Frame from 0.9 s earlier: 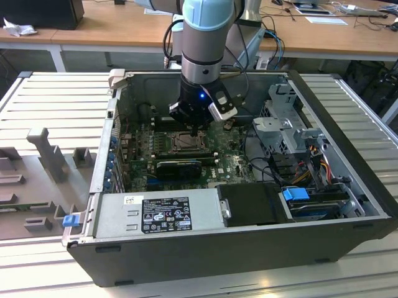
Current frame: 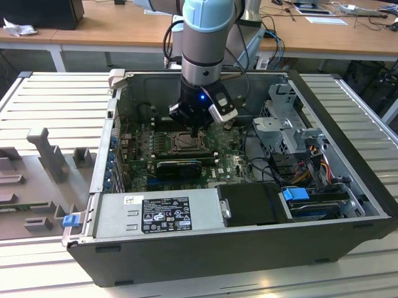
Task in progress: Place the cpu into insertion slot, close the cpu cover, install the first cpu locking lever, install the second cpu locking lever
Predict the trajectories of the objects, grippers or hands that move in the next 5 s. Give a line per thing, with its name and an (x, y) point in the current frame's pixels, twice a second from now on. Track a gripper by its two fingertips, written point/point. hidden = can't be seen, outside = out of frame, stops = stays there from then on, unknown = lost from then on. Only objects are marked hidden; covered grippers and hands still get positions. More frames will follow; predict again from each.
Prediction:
gripper: (194, 136)/(194, 136) (194, 137)/(194, 137) (194, 137)/(194, 137) (194, 136)/(194, 136) (195, 131)/(195, 131) (195, 134)/(195, 134) (196, 139)/(195, 139) (194, 144)/(194, 144) (184, 145)/(184, 145) (181, 149)/(180, 149) (176, 150)/(176, 150)

